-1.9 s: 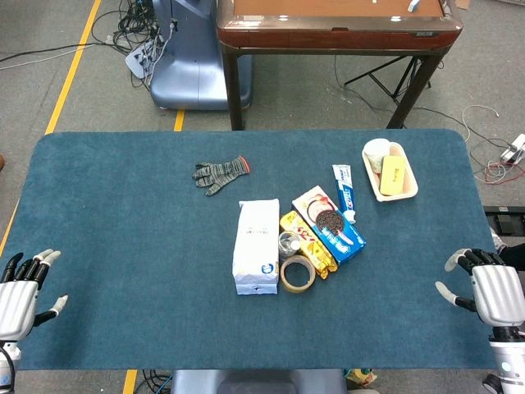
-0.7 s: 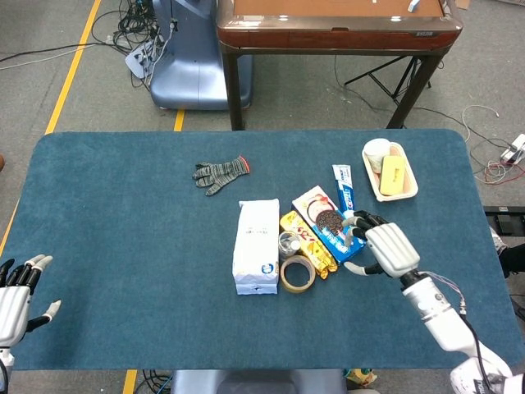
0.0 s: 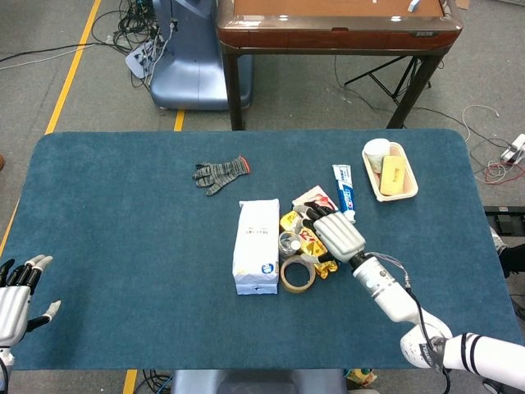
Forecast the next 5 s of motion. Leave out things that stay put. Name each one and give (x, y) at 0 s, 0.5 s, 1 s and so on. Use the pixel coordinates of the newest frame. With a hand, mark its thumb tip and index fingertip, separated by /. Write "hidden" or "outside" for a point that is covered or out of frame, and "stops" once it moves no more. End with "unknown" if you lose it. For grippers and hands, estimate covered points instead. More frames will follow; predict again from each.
clear test tube with white cap: (290, 244) (290, 244) (290, 244) (290, 241) (293, 234) (320, 215) (342, 211) (348, 215) (352, 219) (355, 215) (355, 220)
right robot hand: (302, 256)/(295, 231) (289, 252)/(284, 234) (288, 250)/(286, 238) (289, 249)/(287, 235) (293, 238)/(292, 226) (319, 220)/(319, 208) (339, 217)/(340, 206) (346, 221)/(348, 210) (350, 224)/(351, 214) (355, 220)/(355, 211) (353, 226)/(355, 215)

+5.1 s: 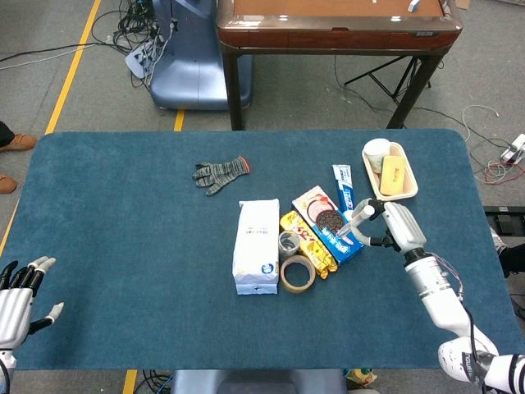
clear test tube with white cap: (355, 222) (360, 218) (364, 218) (362, 216) (366, 218) (351, 214) (317, 217) (306, 220) (297, 229) (296, 236) (300, 236)
right robot hand: (353, 227)/(354, 217) (358, 222)/(359, 213) (362, 224)/(363, 213) (361, 220)/(360, 211) (363, 224)/(364, 213) (349, 218)/(348, 210) (317, 222)/(316, 213) (304, 227)/(304, 218) (294, 238)/(294, 225) (292, 248)/(289, 219) (324, 250)/(325, 201)

